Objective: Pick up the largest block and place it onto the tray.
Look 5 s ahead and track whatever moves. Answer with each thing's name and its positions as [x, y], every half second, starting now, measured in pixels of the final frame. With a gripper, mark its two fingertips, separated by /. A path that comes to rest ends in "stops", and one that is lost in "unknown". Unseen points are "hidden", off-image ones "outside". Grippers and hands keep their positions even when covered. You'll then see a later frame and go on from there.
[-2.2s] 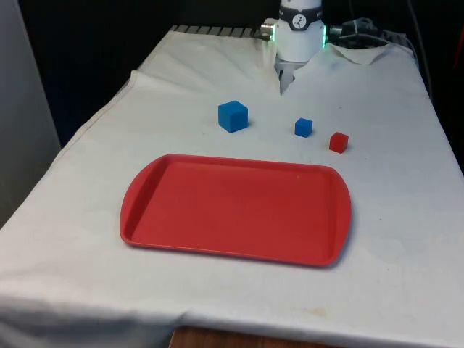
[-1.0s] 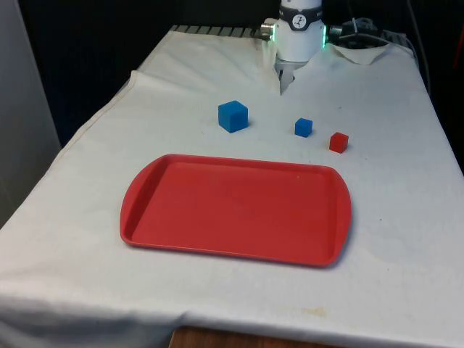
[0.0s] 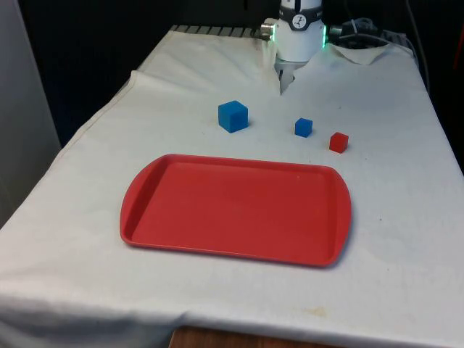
black robot gripper: [246, 9]/[297, 12] [244, 18]/[292, 22] [233, 33]/[279, 37] [225, 45]/[267, 50] [218, 61]/[256, 69] [217, 72]/[252, 84] [216, 83]/[247, 98] [215, 94]/[244, 112] [219, 101]/[246, 118] [223, 108]/[248, 125] [227, 110]/[243, 126]

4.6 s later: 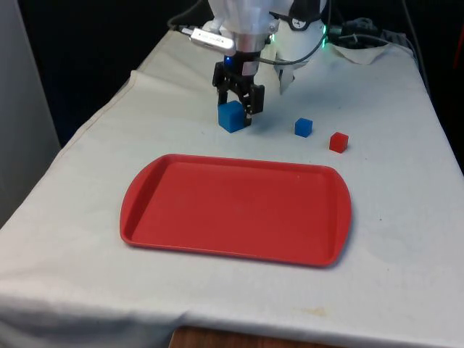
large blue block: [233, 117] [234, 117] [232, 117] [232, 113] [233, 109] [237, 109] [239, 116] [240, 132] [236, 157] [233, 179] [235, 186]
black robot gripper: [222, 109]/[247, 125] [228, 111]/[241, 126] [226, 110]/[241, 126] [226, 106]/[242, 123] [225, 102]/[244, 120] [230, 100]/[249, 118] [231, 107]/[252, 126] [232, 123]/[253, 143] [228, 147]/[249, 169] [225, 169]/[246, 190] [226, 175]/[247, 197]

